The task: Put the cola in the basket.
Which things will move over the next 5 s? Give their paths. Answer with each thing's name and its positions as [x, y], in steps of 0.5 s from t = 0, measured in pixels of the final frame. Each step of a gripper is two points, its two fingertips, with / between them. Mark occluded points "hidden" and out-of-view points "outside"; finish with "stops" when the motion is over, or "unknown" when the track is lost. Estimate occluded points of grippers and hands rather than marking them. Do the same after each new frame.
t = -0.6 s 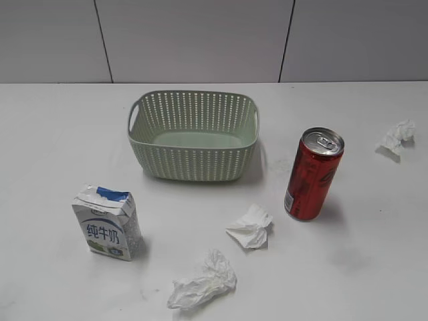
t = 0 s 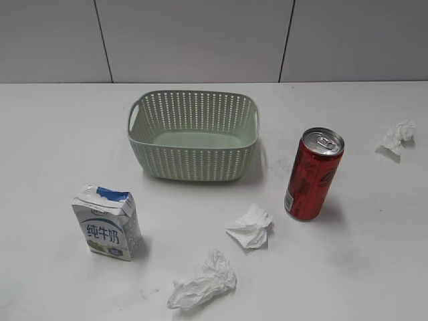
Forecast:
red cola can: [314, 175] [314, 175] [314, 175] [314, 175] [314, 175] [314, 176] [284, 161] [246, 141] [208, 122] [202, 122] [198, 122]
black robot gripper: outside outside [385, 135]/[427, 128] [356, 146]/[400, 138] [306, 164]/[353, 155] [296, 174]/[341, 167] [267, 161]/[308, 152] [230, 143]/[267, 130] [193, 124]/[226, 108] [183, 103]/[220, 89] [204, 74]/[244, 64]

